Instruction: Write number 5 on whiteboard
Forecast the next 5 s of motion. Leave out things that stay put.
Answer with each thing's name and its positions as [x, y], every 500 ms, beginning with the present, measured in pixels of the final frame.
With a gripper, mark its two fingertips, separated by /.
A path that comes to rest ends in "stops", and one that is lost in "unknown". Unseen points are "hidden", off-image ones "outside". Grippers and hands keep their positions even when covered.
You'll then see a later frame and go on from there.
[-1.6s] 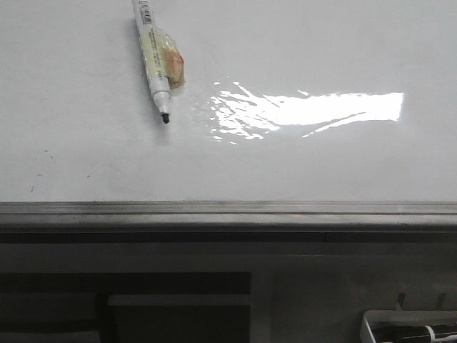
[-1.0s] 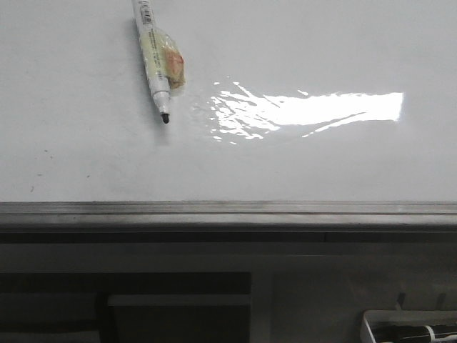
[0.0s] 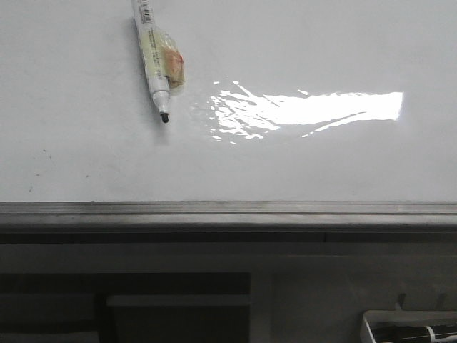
white marker with taped red magnet: [152, 51] [152, 51] [152, 51] [151, 57] [149, 71] [147, 86] [158, 98] [166, 113] [179, 129] [228, 87] [292, 5]
robot's left gripper: outside outside outside [126, 99]/[163, 85] [169, 109]/[178, 106] [116, 165]/[114, 174] [118, 156]/[111, 170] [135, 155]/[128, 170] [132, 164]/[122, 187] [61, 1]/[70, 20] outside
robot's right gripper: outside outside outside outside outside outside outside [128, 22]/[189, 17] [166, 38]/[183, 35] outside outside

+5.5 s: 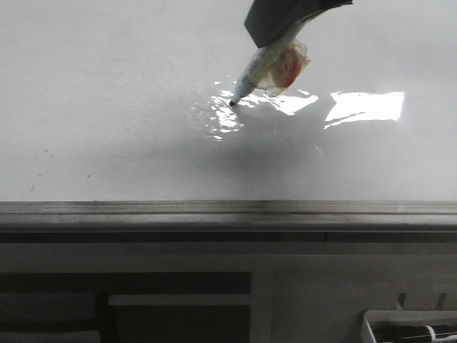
white marker with taped red magnet: [275, 51] [275, 84] [266, 111] [258, 138] [267, 103] [281, 52] [280, 49] [273, 65] [283, 64] [306, 61] [334, 42]
robot's right gripper: [276, 3]/outside [277, 35]/[289, 32] [300, 58]/[312, 55] [254, 88]/[267, 85] outside outside outside [274, 12]/[286, 10] [279, 15]/[291, 14] [315, 18]/[328, 17] outside

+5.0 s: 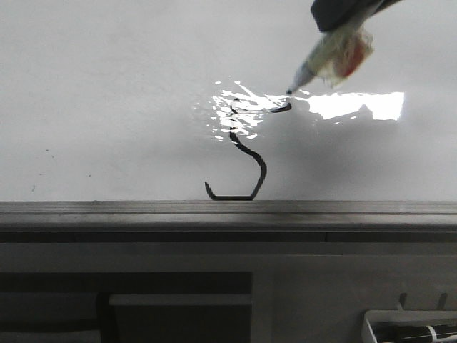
white marker with taped red magnet: [334, 41] [245, 0] [260, 72] [199, 56] [186, 52] [183, 56] [188, 44] [155, 38] [112, 34] [110, 43] [120, 55]
robot's left gripper: outside outside [88, 25]/[75, 45] [113, 65]/[96, 85] [145, 112]/[143, 122] [139, 121]/[135, 130] [143, 118]/[139, 125] [161, 73]/[166, 73] [106, 84]/[115, 81] [143, 106]/[153, 103] [132, 113]/[142, 110]

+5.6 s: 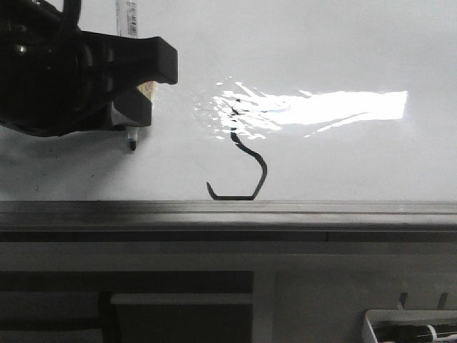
white marker with taped red magnet: [131, 69] [132, 77] [130, 91] stops
robot's left gripper: [135, 125]/[145, 123] [130, 127]/[152, 123] [115, 109]/[171, 97] outside outside stops

